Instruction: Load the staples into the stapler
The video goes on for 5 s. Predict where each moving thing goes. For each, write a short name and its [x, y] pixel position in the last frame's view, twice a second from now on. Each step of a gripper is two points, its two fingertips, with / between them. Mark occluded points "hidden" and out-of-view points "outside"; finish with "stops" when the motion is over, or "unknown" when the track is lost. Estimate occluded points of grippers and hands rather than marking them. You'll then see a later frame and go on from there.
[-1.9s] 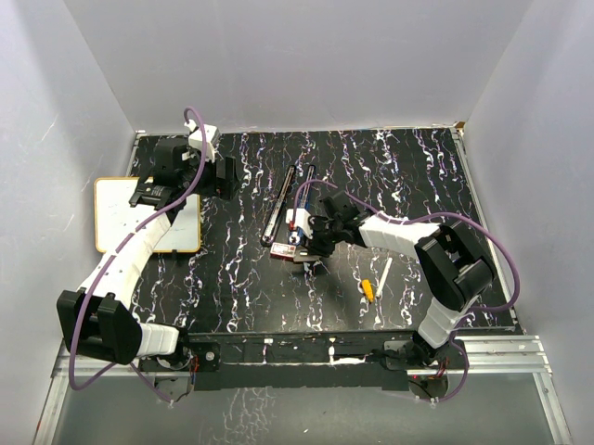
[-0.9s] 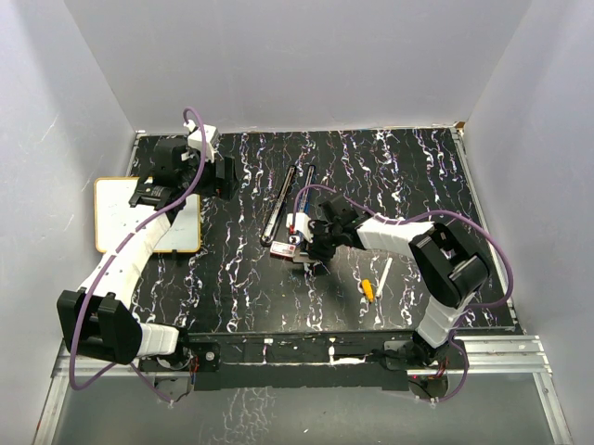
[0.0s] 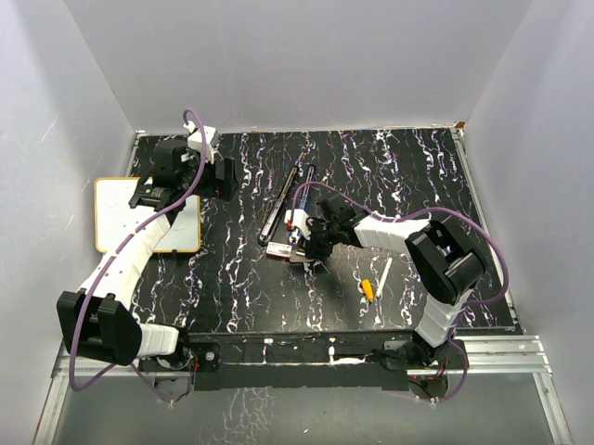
silver staple strip: [300, 253] [299, 254] [298, 254] [296, 254] [295, 254] [295, 254] hidden [290, 194] [283, 166] [277, 164] [276, 169]
robot's left gripper: [209, 177]/[239, 184] [208, 177]/[238, 184] [207, 177]/[238, 185] [207, 178]/[237, 185] [207, 179]/[237, 186] [206, 179]/[236, 186] [214, 179]/[242, 185] [244, 169]/[263, 175] [260, 158]/[267, 161] [267, 155]/[269, 158] [272, 162]/[272, 164]
robot's right gripper: [306, 258]/[307, 251] [304, 258]/[306, 251] [303, 258]/[305, 251] [300, 257]/[302, 250] [299, 256]/[300, 252] [300, 256]/[301, 253] [299, 238]/[300, 235] [295, 189]/[297, 187] [286, 169]/[287, 167] [280, 168]/[281, 167] [279, 173]/[279, 172]

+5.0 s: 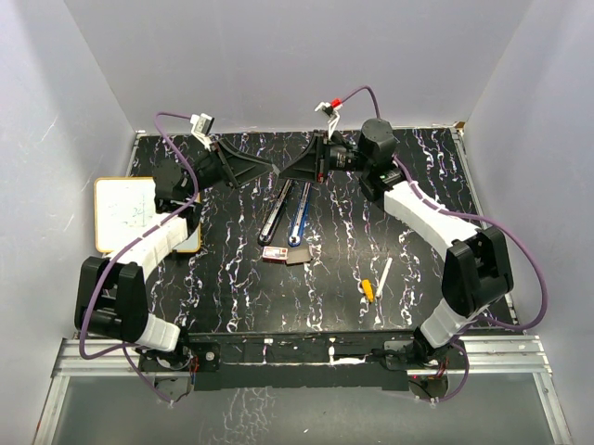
silver staple strip: [276, 170] [274, 171] [274, 174] [274, 174] [274, 174] [274, 174] [274, 174] [275, 176] [287, 183] hidden hidden
robot's left gripper: [272, 161]/[272, 164] [273, 161]/[274, 163] [274, 161]/[274, 163] [274, 162]/[274, 164] [274, 162]/[274, 164] [274, 163]/[274, 164] [274, 163]/[274, 164] [274, 165]/[274, 165] [284, 168]/[286, 169] [292, 199]/[295, 200] [298, 202]/[301, 203]
robot's right gripper: [278, 174]/[279, 172] [276, 174]/[276, 173] [276, 176]/[277, 175] [276, 176]/[277, 175] [276, 175]/[277, 174] [276, 175]/[277, 174] [276, 175]/[277, 174] [277, 179]/[279, 175] [311, 165]/[315, 159] [370, 176]/[380, 173] [387, 186]/[399, 182]

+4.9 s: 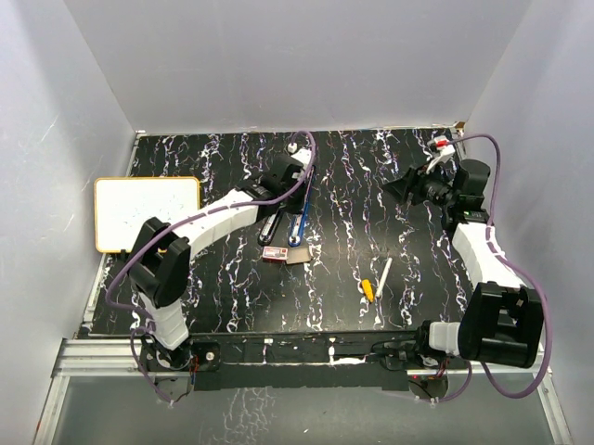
robot's right gripper: [383, 185]/[395, 180] [396, 184]/[408, 180] stops

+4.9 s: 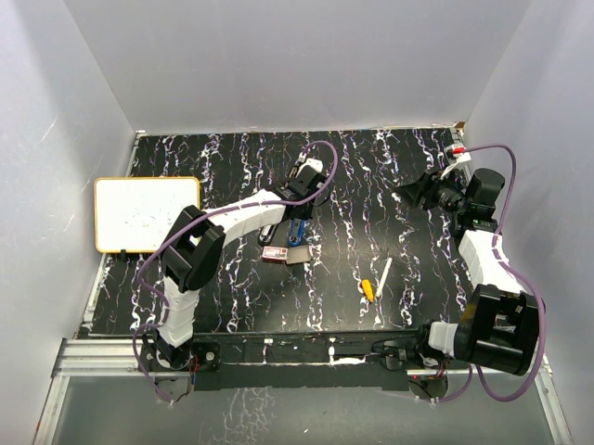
robot's left gripper: [298, 210]/[301, 210] [298, 210]/[302, 211] [298, 211]/[301, 212] [298, 211]/[301, 212] [297, 214]/[301, 214] [297, 214]/[301, 215] [297, 214]/[301, 215] [295, 215]/[302, 216] [294, 211]/[304, 215] [259, 189]/[284, 197] [236, 200]/[265, 213]
robot's right gripper: [396, 187]/[409, 184] [396, 187]/[409, 184] [396, 187]/[409, 184] [396, 187]/[409, 184] [396, 187]/[409, 184] [396, 187]/[409, 184] [397, 187]/[409, 184] [398, 186]/[410, 183] [397, 187]/[410, 184] [386, 180]/[402, 172] [339, 182]/[360, 167]

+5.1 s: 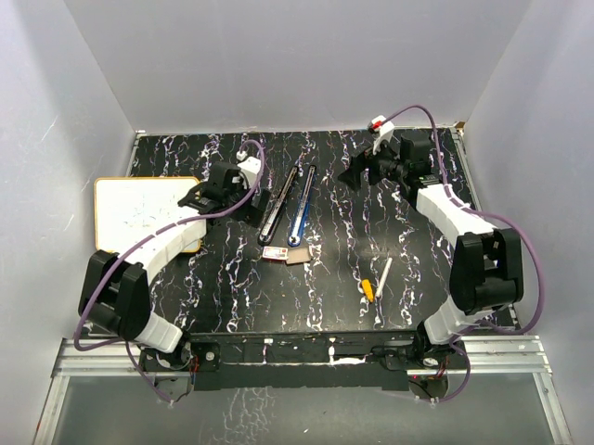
black stapler: [278, 206] [279, 206] [279, 206] [280, 205] [266, 218] [263, 220] [263, 220] [263, 214] [264, 216] [267, 218] [269, 218]
robot's left gripper: [234, 202]/[262, 215] [248, 214]/[272, 227] [266, 214]/[277, 221] [267, 219]/[270, 220] [249, 232]/[252, 234] [244, 237]/[248, 239] [247, 236]/[250, 238] [251, 231]/[254, 233] [263, 218]/[266, 220] [263, 218]/[267, 221] [262, 216]/[271, 222]
robot's right gripper: [338, 176]/[359, 163] [347, 173]/[369, 164] [334, 186]/[352, 174] [310, 193]/[325, 181] [281, 188]/[296, 179] [276, 193]/[291, 187] [279, 193]/[290, 189] [281, 176]/[287, 171] [274, 188]/[276, 184] [277, 196]/[281, 187] [281, 198]/[286, 187]

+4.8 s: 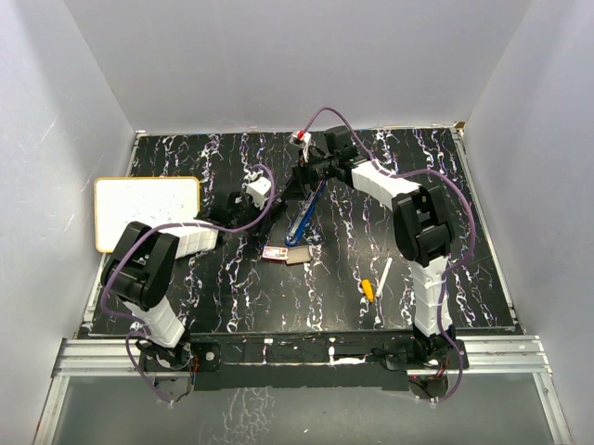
robot's left gripper: [262, 216]/[271, 222] [258, 213]/[276, 226] [250, 203]/[270, 218] [203, 190]/[226, 200] [197, 195]/[220, 203] [220, 219]/[235, 233] [231, 211]/[240, 231] [253, 206]/[258, 228] [260, 209]/[263, 224] [262, 220]/[263, 224] [257, 221]/[258, 225]
robot's right gripper: [280, 198]/[285, 187] [282, 201]/[288, 189] [287, 213]/[294, 196] [270, 213]/[267, 187] [266, 229]/[260, 212] [263, 225]/[262, 219] [270, 220]/[270, 214] [274, 219]/[274, 213] [274, 221]/[274, 215] [275, 223]/[274, 216] [282, 214]/[281, 207]

